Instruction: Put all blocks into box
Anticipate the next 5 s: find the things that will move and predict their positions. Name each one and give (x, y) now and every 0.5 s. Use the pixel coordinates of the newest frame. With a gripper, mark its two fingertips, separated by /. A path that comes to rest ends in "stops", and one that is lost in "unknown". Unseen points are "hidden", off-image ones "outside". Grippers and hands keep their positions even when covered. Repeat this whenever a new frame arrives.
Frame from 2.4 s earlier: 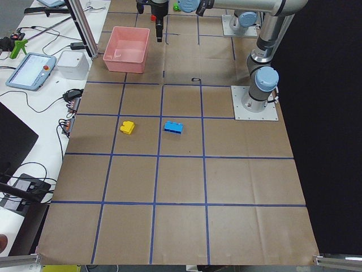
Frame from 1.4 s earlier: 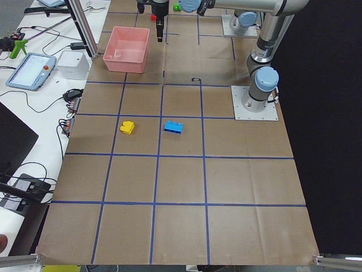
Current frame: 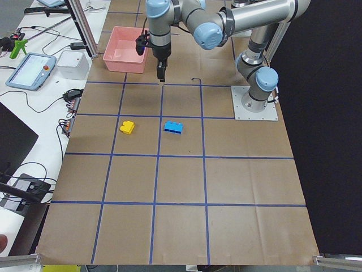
blue block: (174, 128) (174, 128) (174, 128) (174, 128) (174, 128) (173, 128) (173, 128) (172, 125) (161, 111) (150, 95) (137, 70)
green block: hidden hidden (177, 7) (177, 7) (174, 8) (160, 9) (146, 10) (134, 11) hidden hidden hidden
robot's left gripper: (163, 83)/(165, 69) (171, 109)/(175, 93) (173, 115)/(177, 100) (174, 123)/(177, 108) (170, 129)/(174, 115) (170, 131)/(174, 118) (171, 131)/(174, 121) (169, 130)/(172, 121) (160, 119)/(162, 109) (143, 98)/(144, 88) (127, 70)/(126, 62)
robot's right gripper: outside outside (176, 9)/(177, 3) (178, 9)/(178, 4) (178, 8)/(178, 4) outside outside (132, 18)/(130, 15) (125, 21)/(122, 17) (124, 15)/(119, 8) (135, 1)/outside

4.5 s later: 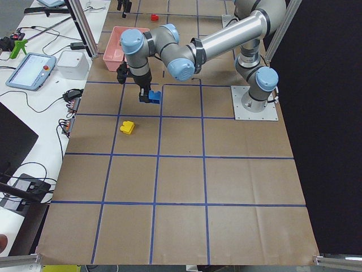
blue block: (151, 97) (138, 72) (126, 47) (126, 51) (128, 57) hidden hidden hidden hidden (128, 60) (128, 60)
red block: (154, 18) hidden hidden hidden hidden hidden hidden (151, 8) (143, 10) (130, 23) (128, 37)
robot's left gripper: (145, 100)/(146, 90) (128, 73)/(127, 64) (124, 51)/(123, 43) (125, 53)/(123, 45) (121, 48)/(119, 37) (117, 59)/(116, 46) (116, 90)/(118, 76) (119, 106)/(117, 91) (129, 111)/(116, 102) (135, 117)/(120, 113) (133, 127)/(118, 123)
robot's right gripper: (124, 16)/(119, 9) (134, 2)/outside outside (147, 9)/(147, 2) (148, 18)/(149, 12) (152, 21)/(153, 16) (153, 20)/(153, 17) (149, 10)/(149, 7) (139, 9)/(138, 6) (128, 26)/(127, 23) (123, 31)/(122, 27)

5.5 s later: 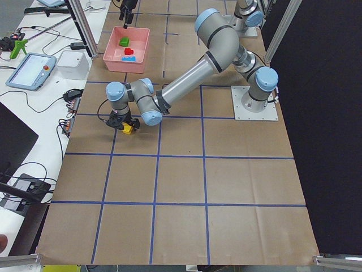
yellow block: (127, 128) (127, 128) (127, 128) (125, 126) (123, 123) (117, 109) (112, 90) (118, 60) (124, 45) (127, 48) (131, 51)
robot's left gripper: (135, 130)/(121, 125) (136, 129)/(122, 124) (132, 128)/(125, 126) (129, 127)/(125, 125) (125, 123)/(123, 122) (118, 114)/(116, 113) (116, 90)/(114, 88) (123, 56)/(123, 54) (128, 44)/(128, 43) (126, 51)/(126, 48) (122, 48)/(123, 37)
robot's right gripper: (124, 28)/(121, 21) (135, 18)/(131, 10) outside outside outside outside outside stops

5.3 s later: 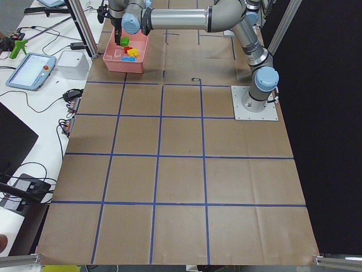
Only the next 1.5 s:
robot's left gripper: (117, 46)/(118, 34) (121, 55)/(120, 43) (141, 46)/(141, 34) (152, 38)/(154, 27)

